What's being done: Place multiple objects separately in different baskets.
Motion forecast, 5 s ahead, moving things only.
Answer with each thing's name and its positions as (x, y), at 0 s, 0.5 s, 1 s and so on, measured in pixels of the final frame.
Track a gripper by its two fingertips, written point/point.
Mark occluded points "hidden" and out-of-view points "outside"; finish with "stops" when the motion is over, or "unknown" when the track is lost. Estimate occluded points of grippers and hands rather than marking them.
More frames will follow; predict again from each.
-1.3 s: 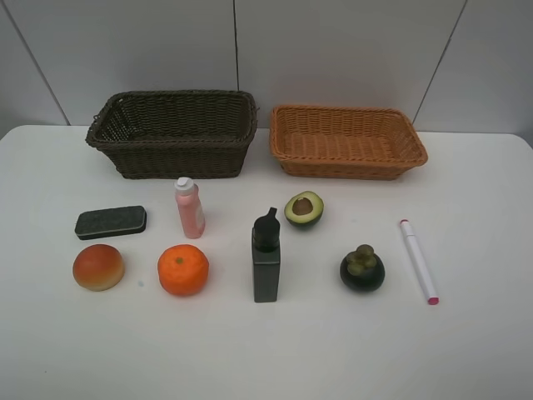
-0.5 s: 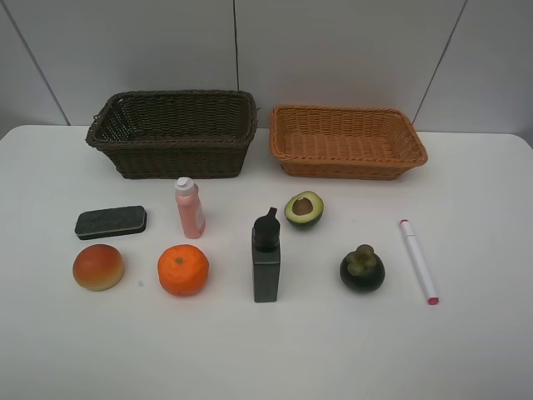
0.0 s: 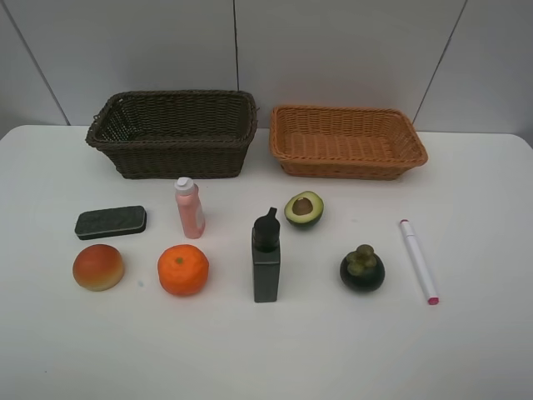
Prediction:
black robot gripper: outside outside outside outside outside outside (483, 210)/(531, 207) (451, 235)/(510, 232) (426, 252)/(480, 247) (410, 268)/(460, 262) (406, 277)/(448, 271)

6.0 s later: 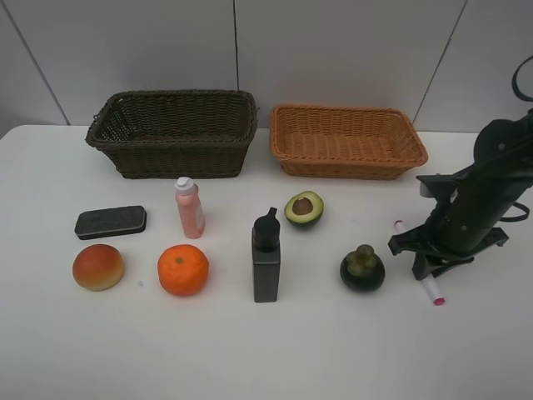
white marker with pink ends: (419, 262) (420, 263) (434, 185) (400, 71) (299, 37) (228, 64) (209, 83) (203, 104) (199, 139) hidden hidden
black robot gripper: (418, 279)/(433, 277) (419, 280)/(434, 277) (430, 201)/(448, 199) (396, 88)/(413, 85) (296, 58)/(313, 55) (227, 88)/(240, 86) (209, 108)/(221, 107) (202, 113)/(226, 109) (197, 115)/(235, 108) (203, 72)/(250, 63) (214, 29)/(269, 16)

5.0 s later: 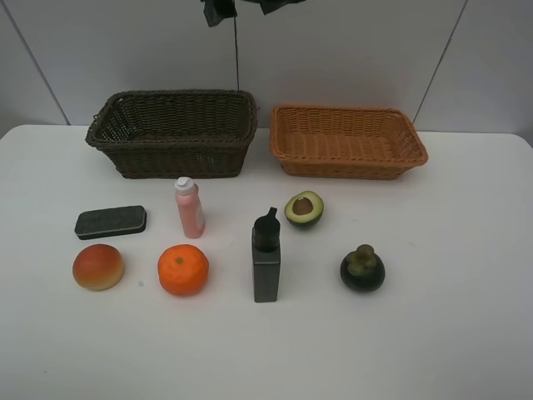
dark mangosteen: (362, 269) (362, 269) (362, 269) (362, 269) (362, 269) (362, 269) (362, 269) (361, 270) (360, 272) (369, 192) (412, 102)
black robot gripper: (210, 26)/(265, 13) (260, 61)/(317, 43) (311, 96)/(370, 73) (358, 210)/(413, 179) (355, 252)/(407, 227) (345, 275)/(396, 253) (338, 289)/(388, 270) (337, 292)/(385, 273) (341, 292)/(381, 276) (346, 208)/(389, 197) (388, 114)/(433, 110)

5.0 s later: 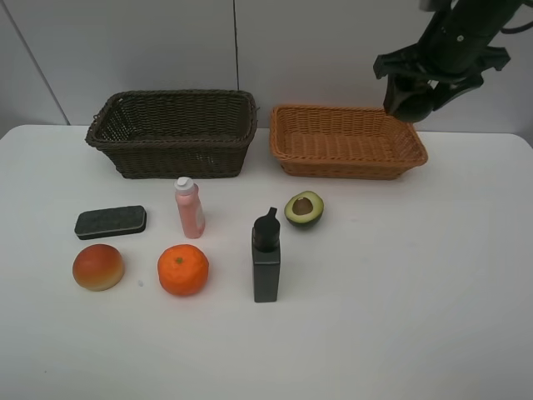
dark mangosteen: (412, 102) (403, 114) (388, 129) (387, 132) (381, 135) (377, 138) (388, 141) stops
black robot gripper: (388, 114)/(433, 110) (382, 123)/(422, 121) (369, 139)/(404, 136) (368, 141)/(403, 139) (367, 136)/(408, 137) (362, 129)/(409, 133) (322, 123)/(376, 128) (281, 161)/(337, 165) (278, 211)/(330, 210) (282, 217)/(332, 216) (286, 222)/(333, 221)

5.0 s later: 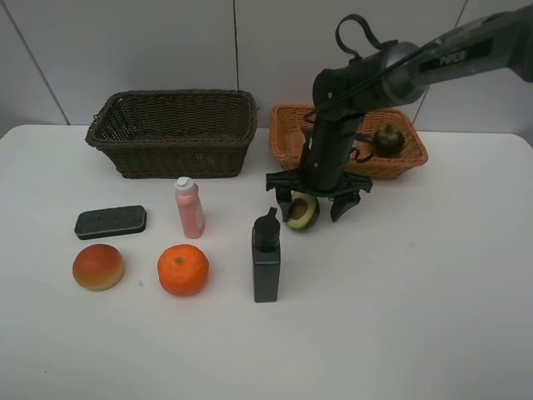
avocado half: (302, 211) (307, 211) (309, 189) (310, 149) (311, 110) (340, 93) (344, 113) (341, 127) (341, 133) (341, 139) (340, 139)
black robot gripper: (286, 222)/(334, 221) (291, 221)/(328, 220) (294, 200)/(325, 199) (293, 161)/(325, 163) (293, 123)/(326, 126) (323, 104)/(356, 103) (329, 123)/(359, 121) (326, 134)/(358, 132) (324, 136)/(362, 132) (322, 136)/(366, 131) (302, 92)/(355, 100)

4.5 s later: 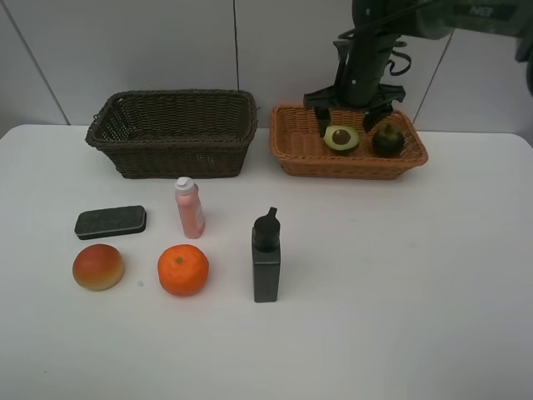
black robot gripper: (322, 138)/(366, 132) (302, 94)/(356, 101) (282, 50)/(345, 69) (273, 106)/(341, 119) (264, 162)/(337, 170) (252, 199)/(326, 202) (238, 230)/(312, 228) (229, 251)/(300, 247) (229, 264)/(296, 259) (231, 273)/(297, 266) (232, 274)/(297, 267)

